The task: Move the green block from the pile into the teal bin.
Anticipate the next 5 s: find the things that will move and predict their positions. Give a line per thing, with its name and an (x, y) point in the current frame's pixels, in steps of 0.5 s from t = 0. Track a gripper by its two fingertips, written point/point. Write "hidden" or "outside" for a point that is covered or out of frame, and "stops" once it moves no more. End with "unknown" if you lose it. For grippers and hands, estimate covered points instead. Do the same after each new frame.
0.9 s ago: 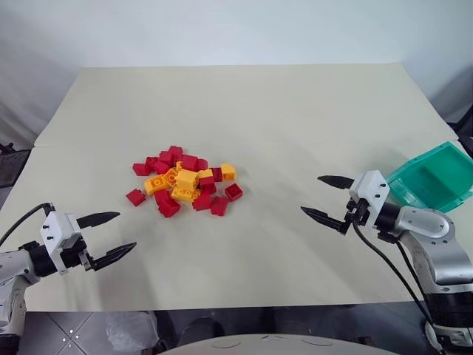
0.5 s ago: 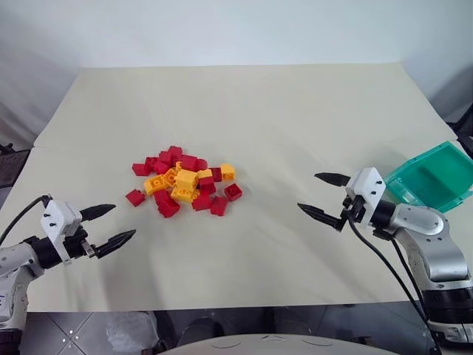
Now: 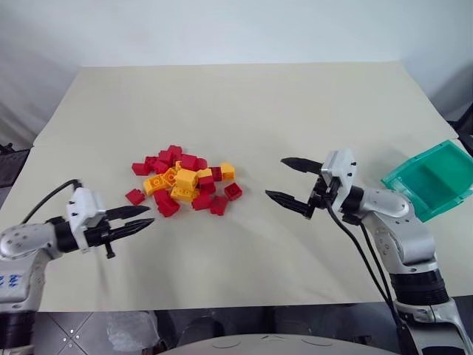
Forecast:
green block: hidden hidden (188, 180) (193, 189) (193, 197) (193, 196) (195, 195) (194, 195) (200, 193) (206, 170) (224, 170)
pile of red and yellow blocks: (184, 182) (184, 182) (185, 177) (187, 178) (185, 179) (185, 179) (187, 178) (186, 179) (190, 177) (190, 176) (195, 175)
left gripper: (150, 208)/(154, 219) (188, 187)/(187, 190) (192, 165)/(190, 168) (193, 173)/(193, 177) (160, 174)/(166, 190) (139, 178)/(147, 210) (196, 177)/(203, 204) (195, 183)/(197, 210) (194, 186)/(202, 207) (200, 161)/(206, 175) (217, 161)/(223, 175)
right gripper: (280, 160)/(265, 191) (263, 167)/(251, 200) (266, 170)/(252, 202) (268, 165)/(253, 198) (269, 162)/(255, 195) (270, 163)/(258, 196) (273, 163)/(257, 194) (276, 163)/(259, 193) (276, 163)/(259, 193) (280, 161)/(262, 192) (290, 159)/(271, 189)

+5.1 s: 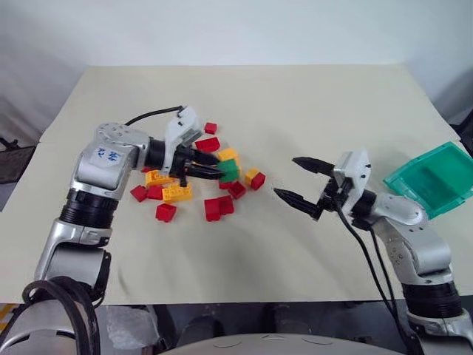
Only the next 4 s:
green block: (228, 170) (287, 198) (287, 202) (287, 202) (287, 202) (287, 202) (288, 187) (412, 158) (428, 179)
left gripper: (221, 160)/(226, 175) (285, 186)/(285, 201) (274, 171)/(275, 202) (238, 170)/(242, 203) (212, 181)/(218, 217) (186, 192)/(194, 231) (194, 183)/(202, 220) (234, 172)/(241, 211) (250, 165)/(256, 200)
right gripper: (292, 159)/(273, 189) (344, 178)/(324, 208) (342, 176)/(321, 206) (324, 178)/(309, 208) (301, 184)/(293, 213) (279, 190)/(276, 217) (288, 177)/(283, 194) (418, 151)/(401, 162) (440, 168)/(431, 169)

